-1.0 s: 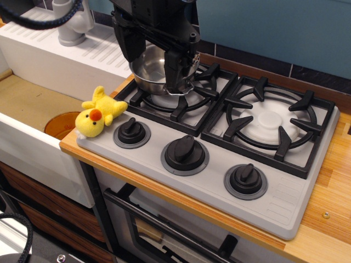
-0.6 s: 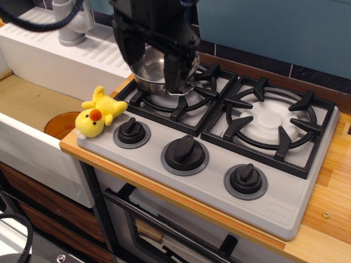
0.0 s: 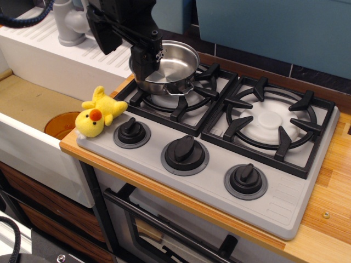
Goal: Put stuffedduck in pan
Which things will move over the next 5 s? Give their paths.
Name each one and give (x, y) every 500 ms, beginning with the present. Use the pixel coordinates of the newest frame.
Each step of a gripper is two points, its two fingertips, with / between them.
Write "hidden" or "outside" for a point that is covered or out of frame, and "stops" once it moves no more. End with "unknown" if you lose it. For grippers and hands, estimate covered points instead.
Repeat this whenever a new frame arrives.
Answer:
yellow stuffed duck: (99, 113) (99, 113) (99, 113) (99, 113) (101, 111) (94, 76) (97, 31) (130, 9) (152, 9) (155, 28) (151, 49)
black robot gripper: (109, 53)/(143, 78) (79, 56)/(109, 81) (72, 98)/(102, 121) (69, 125)/(95, 144) (74, 128)/(92, 140) (61, 91)/(79, 104) (60, 40)/(78, 55) (95, 14)/(114, 29) (119, 15)/(137, 28) (126, 18)/(148, 37) (131, 16)/(158, 38)

